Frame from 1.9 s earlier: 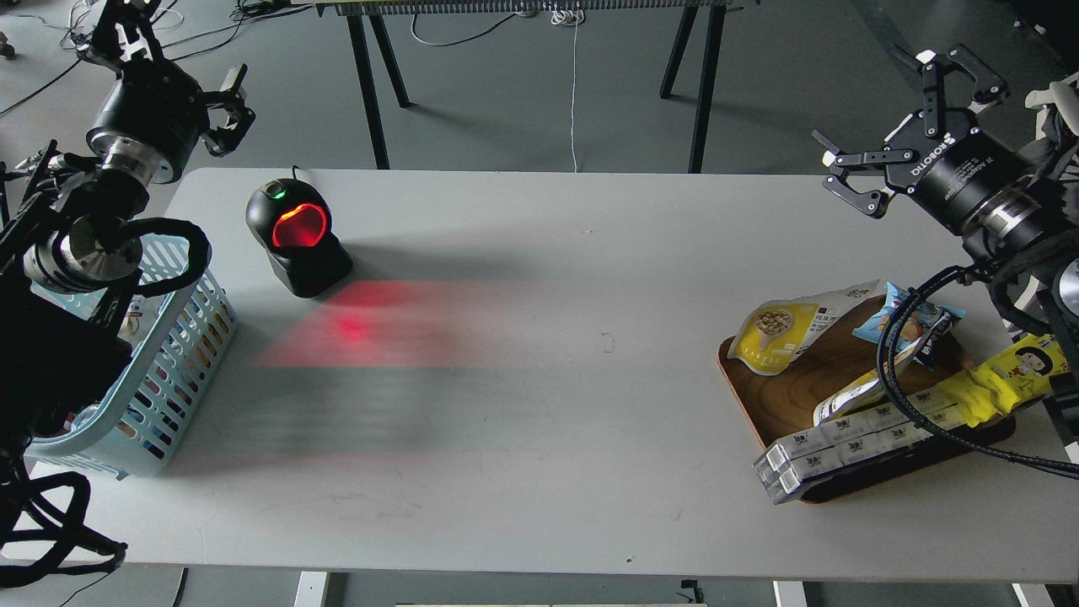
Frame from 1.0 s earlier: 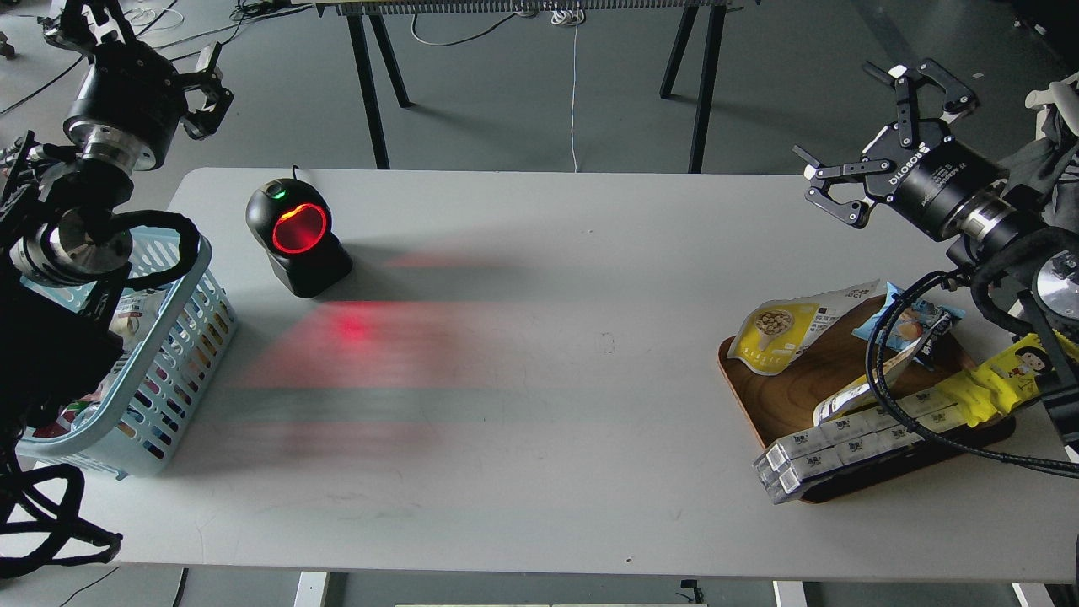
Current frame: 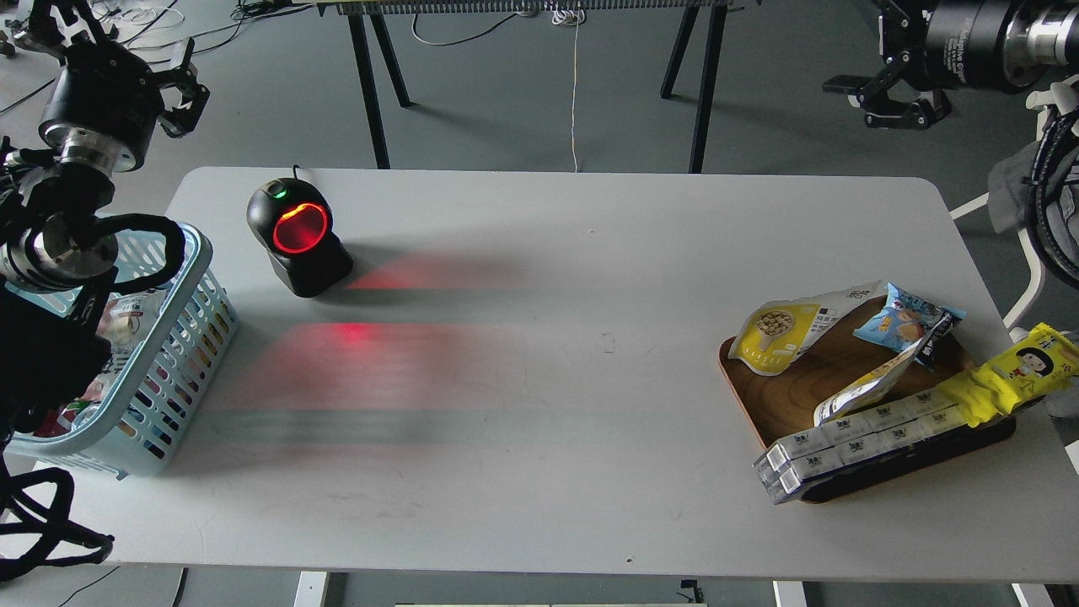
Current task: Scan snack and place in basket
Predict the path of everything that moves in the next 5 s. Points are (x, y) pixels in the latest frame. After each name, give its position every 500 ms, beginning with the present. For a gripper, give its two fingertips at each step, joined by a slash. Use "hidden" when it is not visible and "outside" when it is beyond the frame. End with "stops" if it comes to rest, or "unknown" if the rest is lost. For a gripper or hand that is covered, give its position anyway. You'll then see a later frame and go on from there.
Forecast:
yellow and white snack pouch: (797, 327) (797, 327) (797, 327) (797, 327) (797, 327) (799, 331) (806, 282) (711, 211) (565, 271) (539, 279) (538, 291)
robot's right gripper: outside/(831, 81) (796, 81)/(844, 163) (832, 199)/(872, 276) (802, 259)/(835, 325) (783, 287)/(803, 326) (799, 309)/(799, 310) (815, 272)/(815, 272) (742, 162)/(742, 162) (565, 231)/(565, 231) (559, 223)/(560, 224) (536, 262)/(538, 267)

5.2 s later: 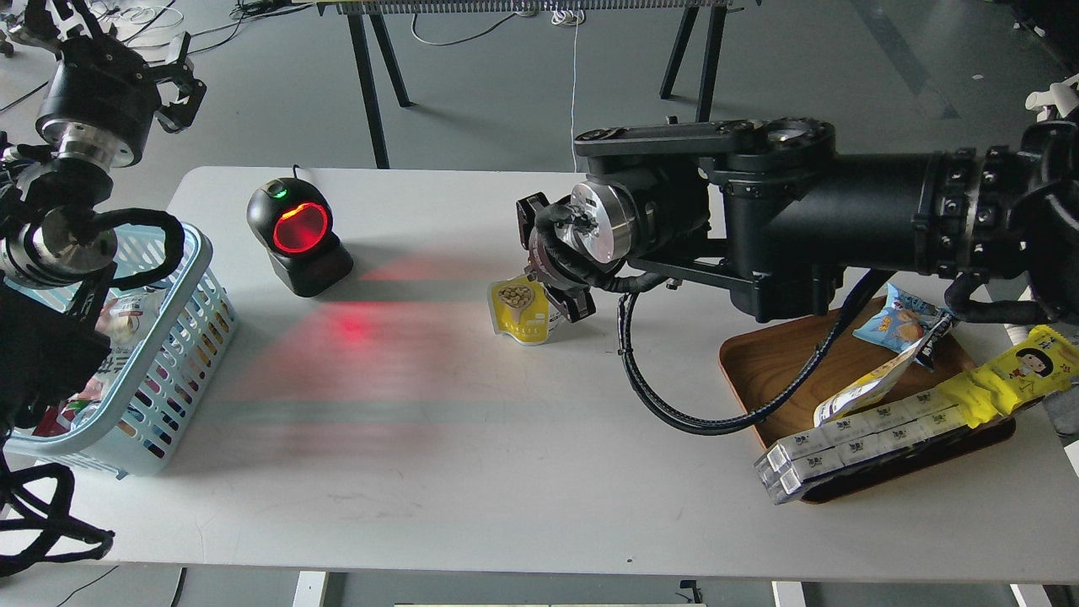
yellow and white snack pouch: (538, 295) (539, 298) (539, 298) (539, 298) (539, 298) (539, 298) (539, 298) (540, 299) (512, 295) (446, 278) (419, 278)
robot's left gripper: outside/(198, 51) outside/(182, 49) outside outside (492, 223)/(439, 176) (527, 288)/(481, 230) (536, 272)/(508, 244) (525, 274)/(525, 274) (526, 247)/(526, 247) (425, 240)/(424, 240) (393, 255)/(393, 255)
robot's right gripper: (531, 250)/(549, 292) (493, 166)/(529, 241) (532, 15)/(557, 110) outside/(822, 31) (961, 53)/(885, 123) (971, 79)/(894, 144) (976, 81)/(899, 146) (976, 83)/(900, 147) (976, 85)/(900, 150) (992, 82)/(915, 149) (995, 81)/(917, 148)

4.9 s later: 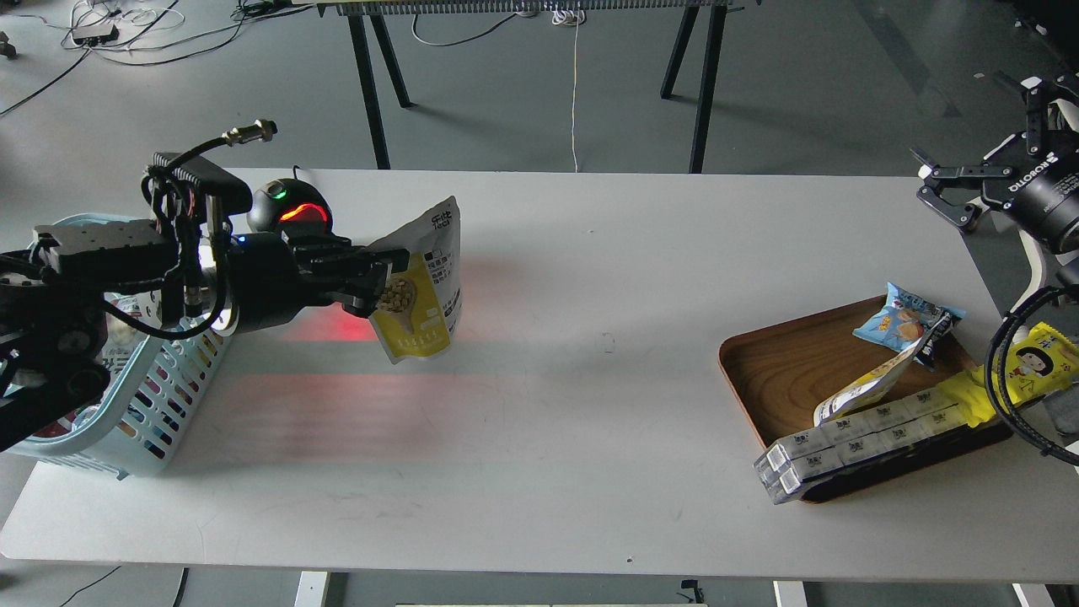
yellow and white snack pouch: (418, 282) (424, 259) (437, 231) (446, 234) (426, 241) (395, 217) (235, 136) (77, 129) (41, 220) (23, 300) (28, 365)
robot's left gripper: (393, 254)/(392, 254) (393, 228)/(393, 228) (402, 203)/(401, 203) (410, 218)/(410, 218) (397, 225)/(397, 225) (360, 204)/(360, 204) (189, 112)/(188, 112) (7, 103)/(6, 103) outside outside outside
robot's right gripper: (995, 82)/(917, 148) (995, 81)/(918, 148) (996, 81)/(918, 148) (993, 81)/(916, 149) (993, 83)/(916, 150) (992, 83)/(916, 150) (990, 74)/(913, 143) (996, 63)/(916, 132) stops

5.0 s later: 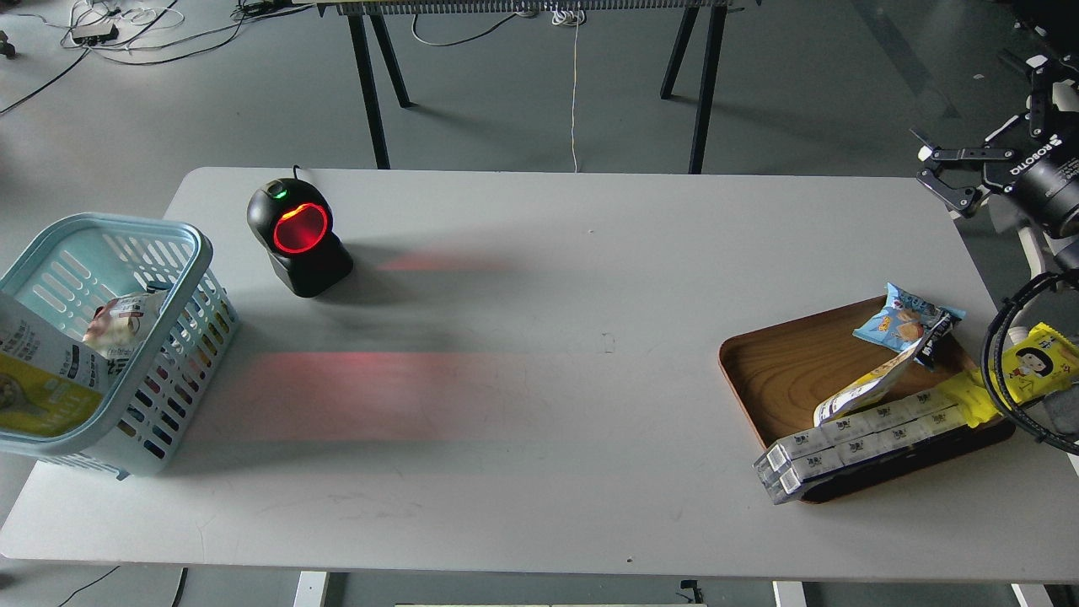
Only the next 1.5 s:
robot's right gripper: (999, 59)/(918, 128) (998, 59)/(917, 128) (1001, 45)/(917, 118) (1004, 29)/(918, 104)

